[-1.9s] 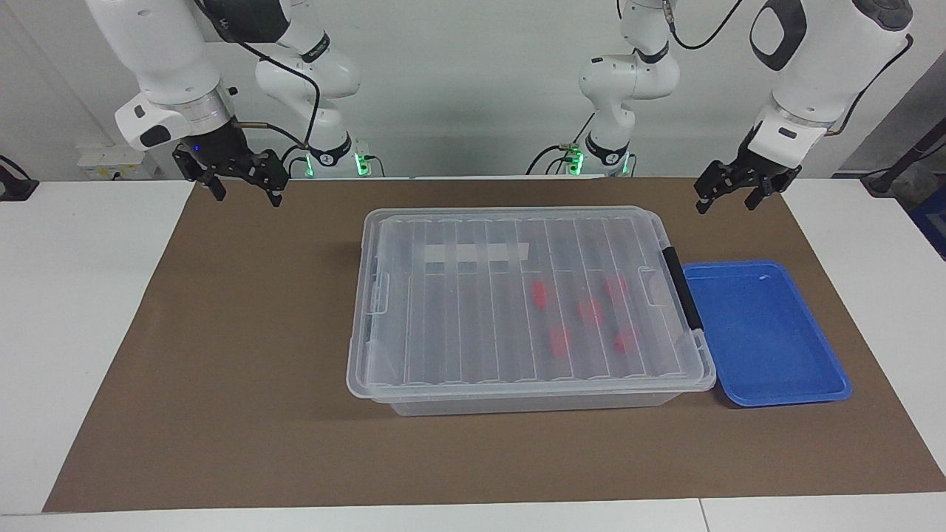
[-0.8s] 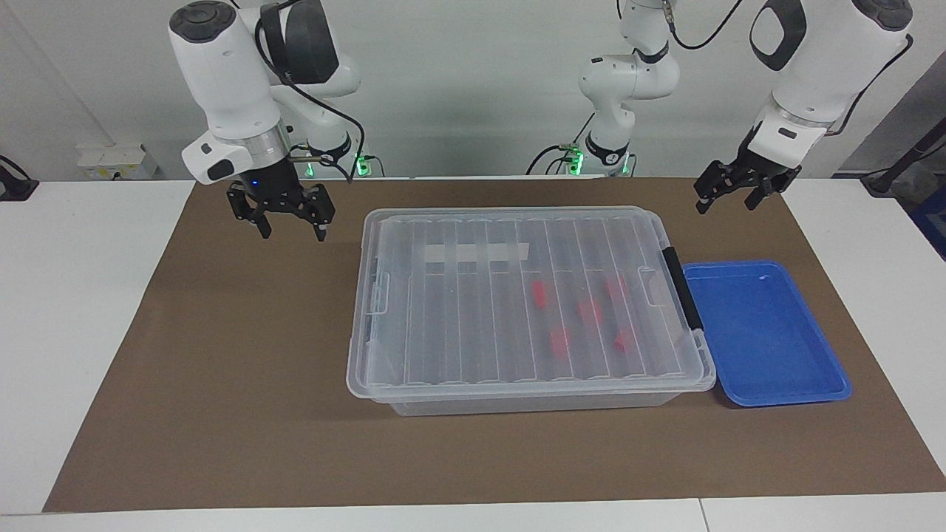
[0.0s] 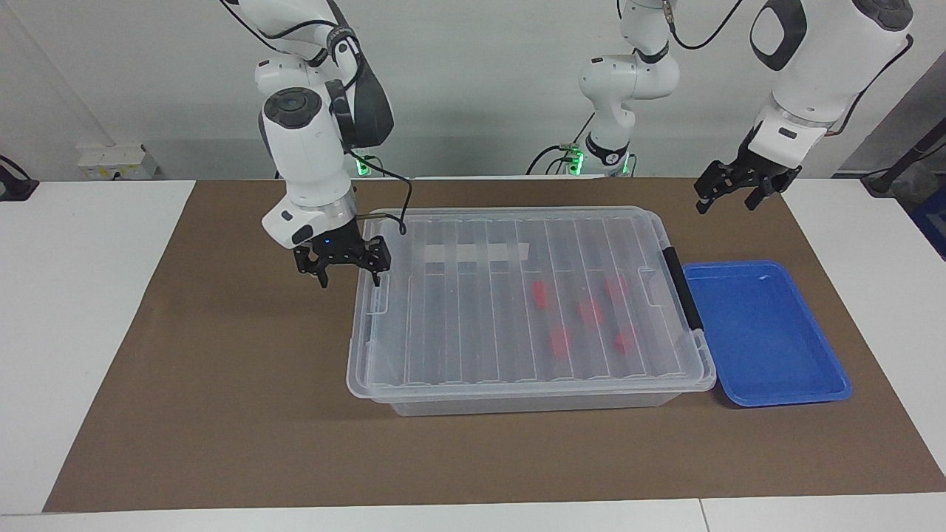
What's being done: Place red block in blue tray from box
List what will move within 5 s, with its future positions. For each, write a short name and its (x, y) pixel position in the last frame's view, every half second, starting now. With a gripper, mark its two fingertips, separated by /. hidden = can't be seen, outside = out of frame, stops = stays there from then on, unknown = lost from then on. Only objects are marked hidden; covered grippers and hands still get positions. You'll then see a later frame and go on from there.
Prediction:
clear plastic box lid: (522, 297) (521, 297) (507, 297) (463, 297) (432, 297) (405, 297) stops
robot's right gripper: (327, 283)/(375, 282) (324, 281)/(371, 281) (310, 277)/(358, 274) (270, 280)/(318, 269) (236, 285)/(284, 268) (218, 286)/(266, 267) (214, 286)/(262, 267) (213, 250)/(265, 246) (223, 221)/(276, 224) (211, 205)/(265, 211) (212, 210)/(263, 218)

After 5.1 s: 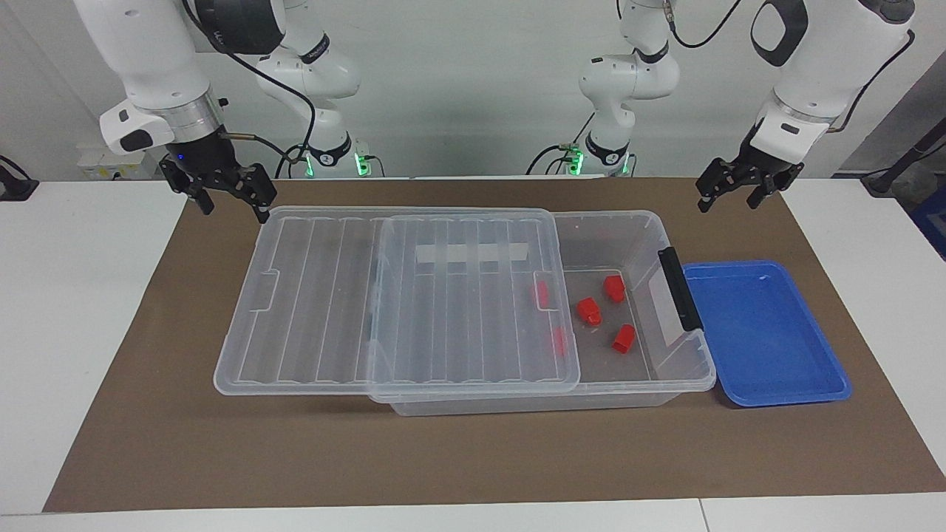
robot's left gripper: (706, 208)/(752, 204) (706, 208)/(752, 204) (706, 208)/(752, 204) (706, 208)/(752, 204) (706, 208)/(752, 204) (706, 208)/(752, 204) (706, 208)/(752, 204) (708, 212)/(753, 206) (660, 247)/(701, 233) (598, 299)/(637, 284) (582, 314)/(617, 300)

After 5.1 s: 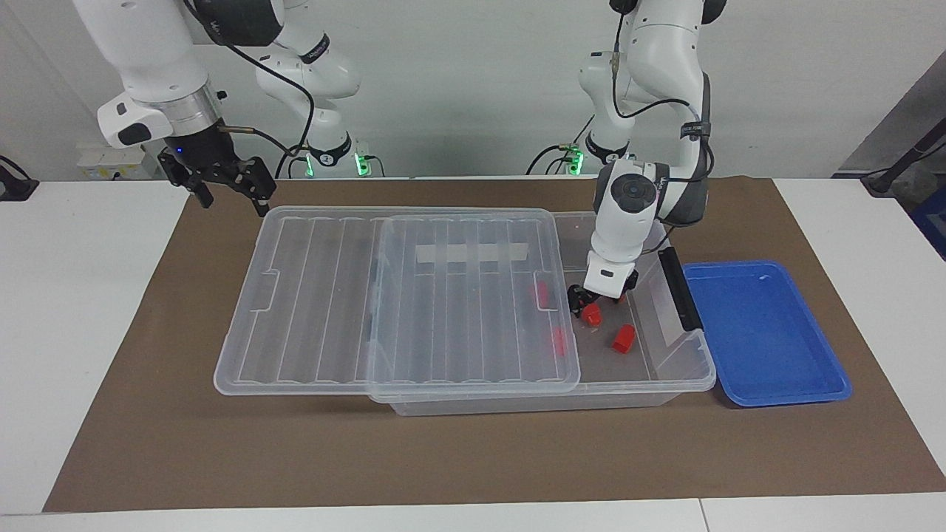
clear plastic box lid: (401, 297) (401, 297) (401, 297) (401, 297) (401, 297) (401, 297) (401, 297) (401, 297) (401, 297) (434, 297) (467, 297)
red block: (588, 312) (588, 312) (590, 312) (591, 313) (599, 308) (641, 285) (724, 270) (772, 281) (760, 296) (750, 310) (741, 319)
robot's left gripper: (580, 315)/(614, 302) (572, 315)/(607, 303) (572, 318)/(603, 306) (580, 317)/(595, 311) (587, 313)/(600, 309) (623, 280)/(638, 274) (709, 263)/(727, 260) (764, 276)/(781, 275) (749, 293)/(764, 292) (740, 308)/(755, 307) (731, 317)/(745, 317)
robot's right gripper: (211, 203)/(263, 212) (211, 203)/(263, 212) (211, 203)/(263, 212) (211, 203)/(263, 212) (211, 203)/(263, 212) (224, 215)/(257, 220) (232, 250)/(232, 250) (215, 293)/(215, 293) (230, 307)/(231, 307) (267, 305)/(267, 305) (300, 300)/(300, 300)

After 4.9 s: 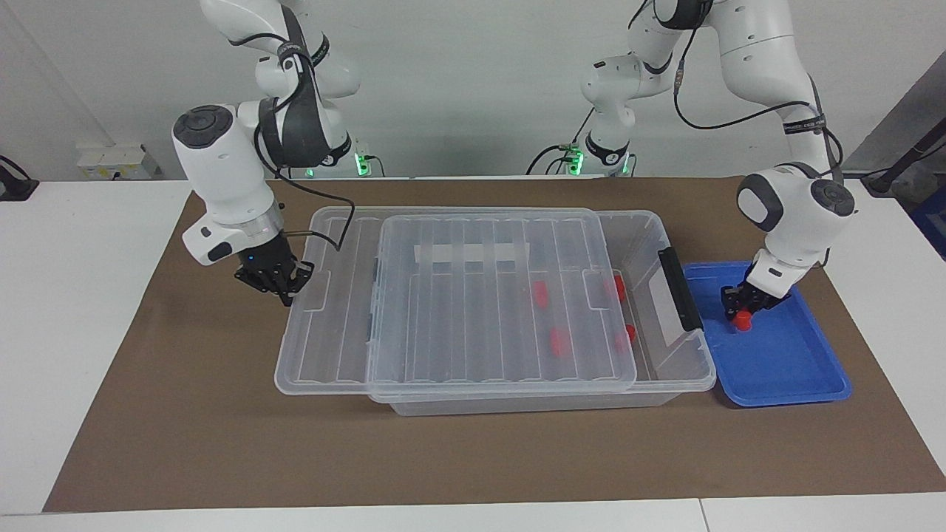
clear plastic box lid: (457, 297) (490, 297) (513, 297) (526, 297) stops
robot's left gripper: (732, 317)/(746, 316) (729, 319)/(743, 318) (728, 320)/(742, 319) (728, 320)/(744, 319) (728, 311)/(767, 309) (756, 258)/(800, 257) (753, 232)/(802, 233) (737, 195)/(789, 200) (725, 206)/(776, 211) stops
robot's right gripper: (290, 302)/(290, 302) (324, 296)/(324, 296) (348, 291)/(348, 291) (358, 288)/(359, 288) (361, 287)/(361, 287) (358, 287)/(359, 286) (294, 262)/(308, 262) (230, 231)/(281, 234) (221, 203)/(274, 209) stops

